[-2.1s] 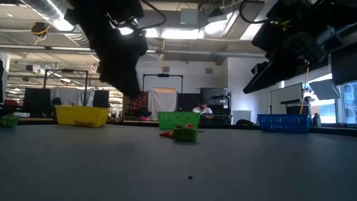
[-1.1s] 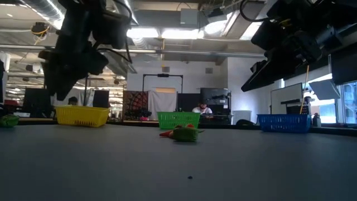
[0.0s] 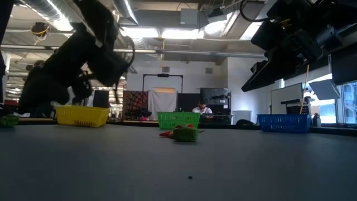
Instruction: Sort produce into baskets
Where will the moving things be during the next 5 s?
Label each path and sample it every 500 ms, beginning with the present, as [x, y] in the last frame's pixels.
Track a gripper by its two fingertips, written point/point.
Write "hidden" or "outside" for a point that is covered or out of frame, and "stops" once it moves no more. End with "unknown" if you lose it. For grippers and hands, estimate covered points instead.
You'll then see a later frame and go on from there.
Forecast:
green gourd: [8, 121] [13, 123] [18, 124] [22, 124] [50, 120] [131, 93] hidden hidden hidden hidden hidden
robot's left gripper: [19, 105]/[17, 113] [6, 117]/[1, 126] [3, 124]/outside [15, 126]/[9, 131] [42, 123]/[41, 125] [128, 100]/[129, 100] [172, 89]/[174, 89] [177, 100]/[179, 100] [171, 104]/[175, 103] [173, 96]/[181, 94] [174, 83]/[179, 80]
robot's right gripper: [250, 86]/[243, 90] [249, 86]/[243, 90] [249, 86]/[243, 90] [249, 86]/[243, 90] [249, 86]/[243, 90] [244, 82]/[239, 86] [242, 80]/[237, 84] stops

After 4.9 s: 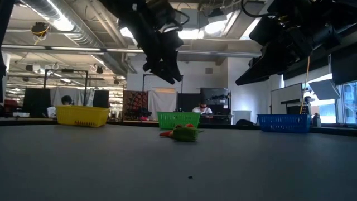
red chili pepper: [168, 134] [168, 134] [168, 134] [168, 134] [167, 133] [167, 133] [153, 115] [138, 96] [125, 84] [112, 85] [101, 94]
robot's left gripper: [174, 83]/[180, 80] [177, 83]/[182, 79] [174, 110]/[178, 109] [170, 133]/[174, 134] [172, 135]/[173, 135] [171, 134]/[172, 134] [158, 107]/[159, 107] [141, 88]/[142, 89] [121, 85]/[121, 85] [107, 85]/[108, 86] [98, 93]/[100, 94]

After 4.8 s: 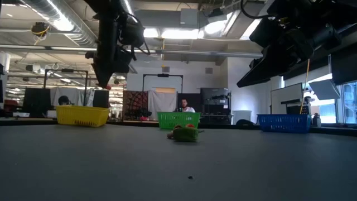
red chili pepper: [104, 87] [95, 105] hidden hidden hidden hidden hidden hidden hidden hidden hidden
brownish produce piece: [175, 132] [175, 132] [175, 132] [175, 132] [175, 132] [175, 132] [175, 132] [175, 132] [175, 132] [185, 116] [201, 90]
robot's left gripper: [102, 87]/[103, 88] [91, 106]/[93, 107] [91, 109]/[93, 110] [93, 105]/[98, 108] [127, 92]/[131, 93] [152, 82]/[153, 80] [160, 89]/[157, 88] [166, 121]/[162, 122] [175, 135]/[170, 137] [174, 136]/[172, 136] [180, 106]/[179, 106]

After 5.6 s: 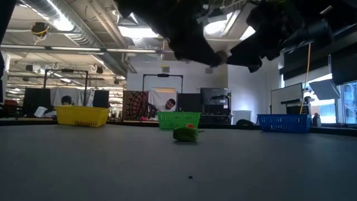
brownish produce piece: [220, 58] [221, 57] [222, 55] [223, 53] [223, 54] [223, 59] [238, 65] [254, 78] [263, 95] [264, 109] hidden
robot's left gripper: [217, 64]/[218, 63] [220, 61]/[221, 60] [222, 58]/[223, 57] [222, 58]/[223, 57] [223, 56]/[224, 55] [219, 57]/[224, 51] [207, 70]/[212, 63] [211, 70]/[217, 64] [200, 87]/[206, 82] stops
robot's right gripper: [230, 53]/[225, 62] [230, 48]/[223, 59] [227, 51]/[223, 59] [225, 54]/[224, 56] [224, 55]/[223, 57] [224, 60]/[224, 60] [241, 67]/[241, 66] [255, 83]/[256, 82] [265, 94]/[266, 94] [268, 116]/[269, 116] [266, 117]/[270, 116]

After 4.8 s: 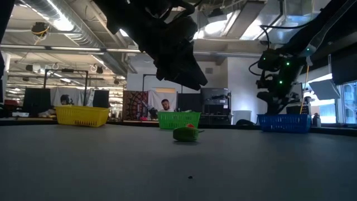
red-orange produce piece: [189, 130] [189, 130] [189, 130] [189, 130] [189, 130] [190, 128] [197, 118] [205, 93] [208, 79] [208, 80] [218, 87]
robot's left gripper: [200, 87]/[205, 83] [199, 87]/[205, 83] [196, 85]/[201, 81] [188, 90]/[192, 86] [175, 109]/[178, 108] [186, 133]/[185, 136] [186, 135]/[186, 135] [202, 88]/[202, 88] [204, 82]/[205, 82] [204, 84]/[207, 80] [193, 96]/[197, 91]
robot's right gripper: [268, 117]/[271, 117] [262, 110]/[267, 109] [233, 74]/[235, 81] [235, 55]/[225, 66] [229, 82]/[219, 88] [227, 88]/[218, 93] [227, 88]/[218, 93] [215, 79]/[209, 85] [210, 77]/[206, 81] [209, 79]/[207, 80] [219, 87]/[219, 86]

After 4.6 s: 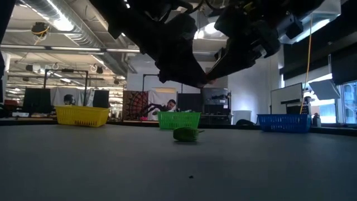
red-orange produce piece: [208, 80] [221, 89] [237, 91] [259, 88] [266, 102] [271, 113] hidden hidden hidden hidden hidden
robot's left gripper: [204, 84]/[207, 80] [192, 96]/[196, 91] [192, 96]/[196, 92] [192, 97]/[196, 92] [192, 97]/[196, 92] [192, 97]/[196, 93] [192, 96]/[196, 92] [180, 103]/[181, 100] [170, 109]/[171, 106] [183, 122]/[183, 120] [188, 130]/[188, 127]
robot's right gripper: [208, 79]/[207, 80] [223, 88]/[222, 87] [241, 87]/[241, 87] [260, 87]/[261, 86] [266, 103]/[267, 103] [268, 114]/[271, 113] [255, 103]/[260, 103] [238, 81]/[236, 85] [222, 63]/[214, 70] [213, 89]/[206, 93] [213, 90]/[207, 94]

